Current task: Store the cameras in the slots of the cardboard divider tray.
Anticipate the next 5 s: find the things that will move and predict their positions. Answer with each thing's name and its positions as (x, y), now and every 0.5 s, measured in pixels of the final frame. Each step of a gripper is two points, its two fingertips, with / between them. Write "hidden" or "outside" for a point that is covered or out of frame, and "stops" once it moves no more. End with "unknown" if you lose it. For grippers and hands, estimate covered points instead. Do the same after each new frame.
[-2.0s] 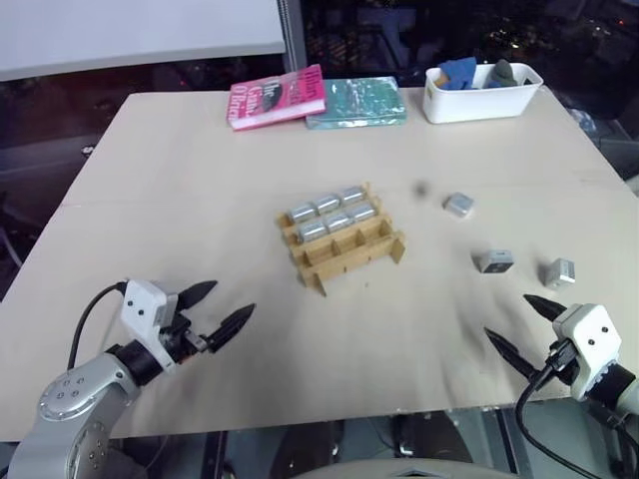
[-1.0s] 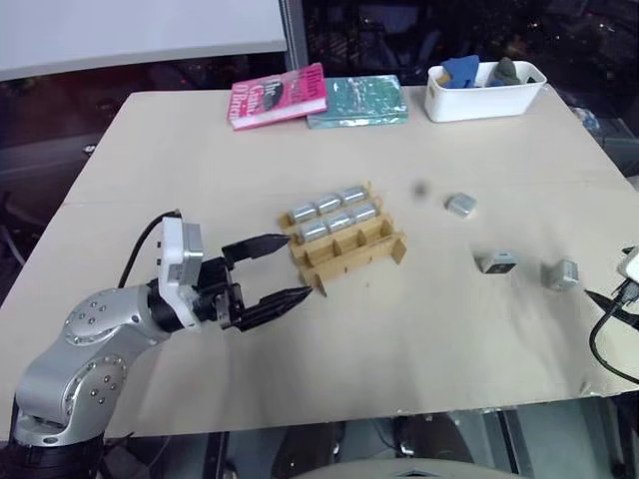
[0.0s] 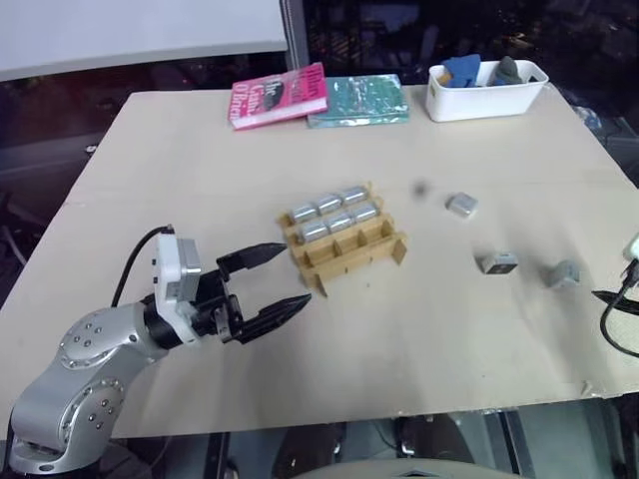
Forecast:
small silver camera: (562, 273) (564, 274) (567, 274) (549, 250) (532, 226) (442, 218) (333, 238) (319, 243) (329, 240) (337, 237) (336, 236)
left gripper: (288, 245)/(312, 295) (288, 245)/(312, 295) (289, 243)/(313, 293) (293, 252)/(314, 306) (298, 260)/(314, 319) (286, 270)/(307, 329) (264, 287)/(293, 341) (268, 277)/(293, 318) (292, 255)/(305, 279) (318, 239)/(321, 246) (313, 222)/(324, 259)
right gripper: (591, 291)/(635, 249) (561, 281)/(593, 261) (548, 272)/(571, 263) (535, 252)/(557, 241) (523, 231)/(542, 219) (437, 225)/(448, 209) (334, 249)/(330, 229) (320, 254)/(312, 233) (328, 252)/(320, 229) (333, 250)/(326, 227) (332, 249)/(326, 226)

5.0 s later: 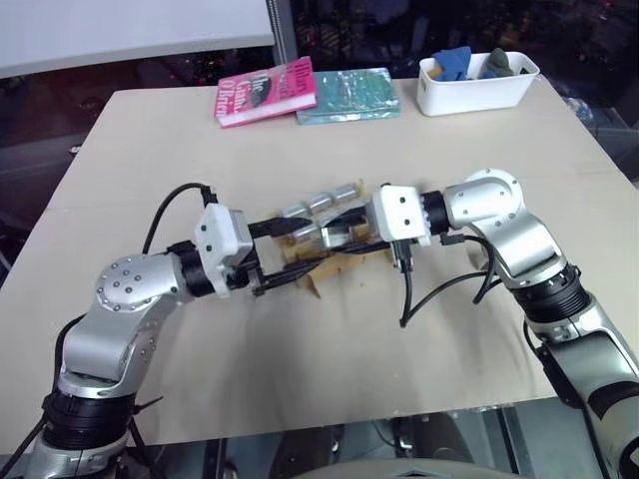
small silver camera: (336, 236) (339, 236) (325, 216) (317, 228) (317, 243) (319, 245) (322, 247) stops
left gripper: (313, 222)/(324, 259) (326, 232)/(334, 251) (316, 214)/(321, 229) (311, 224)/(315, 239) (311, 237)/(314, 250) (315, 237)/(320, 247) (319, 236)/(326, 245) (314, 222)/(330, 248) (302, 215)/(325, 251) (297, 226)/(319, 271) (304, 244)/(323, 298)
right gripper: (332, 249)/(326, 226) (333, 250)/(327, 226) (396, 270)/(401, 233) (434, 291)/(450, 248) (439, 286)/(461, 245) (437, 281)/(459, 242) (436, 276)/(457, 239) (446, 270)/(468, 237) (464, 255)/(489, 226) (481, 255)/(501, 231) (488, 260)/(500, 241)

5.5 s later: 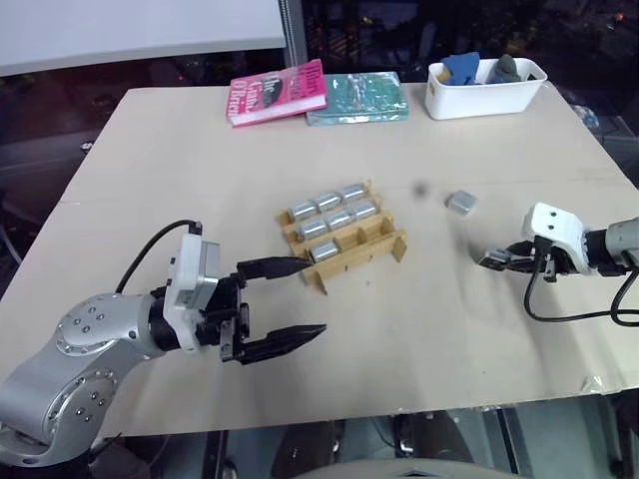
small silver camera: (495, 259) (381, 215) (358, 223) (346, 239) stops
small silver camera: (460, 204) hidden hidden hidden hidden (453, 201) (454, 200) (455, 199) (434, 202) (408, 208) (382, 215)
left gripper: (312, 262)/(326, 326) (309, 266)/(326, 327) (303, 272)/(324, 333) (302, 277)/(326, 339) (297, 286)/(321, 351) (299, 274)/(326, 335) (292, 259)/(322, 313) (286, 243)/(319, 291) (300, 219)/(328, 247) (339, 213)/(356, 230) (377, 208)/(383, 213)
right gripper: (495, 265)/(499, 251) (385, 222)/(387, 206) (364, 230)/(360, 212) (354, 244)/(350, 226) (360, 247)/(350, 224) (403, 203)/(415, 167) (420, 204)/(434, 175) (437, 206)/(452, 183) (421, 217)/(433, 186) (393, 233)/(410, 186) (366, 249)/(387, 186)

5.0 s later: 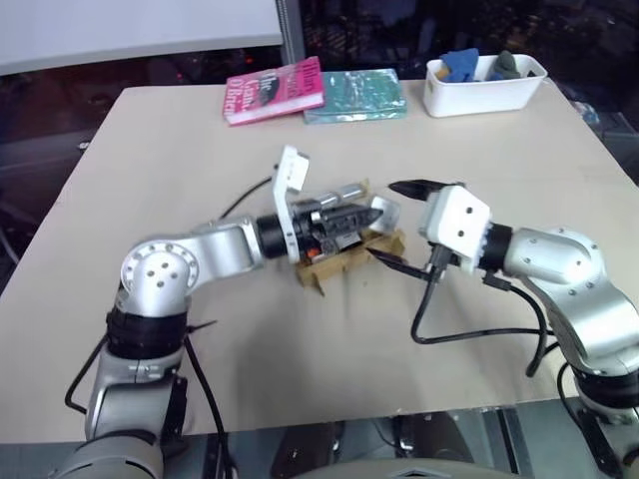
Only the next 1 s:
small silver camera: (382, 215) (373, 206) (374, 222)
left gripper: (377, 208)/(383, 213) (368, 196)/(374, 205) (370, 208)/(377, 224)
right gripper: (366, 249)/(387, 186) (416, 261)/(449, 214) (445, 276)/(485, 234)

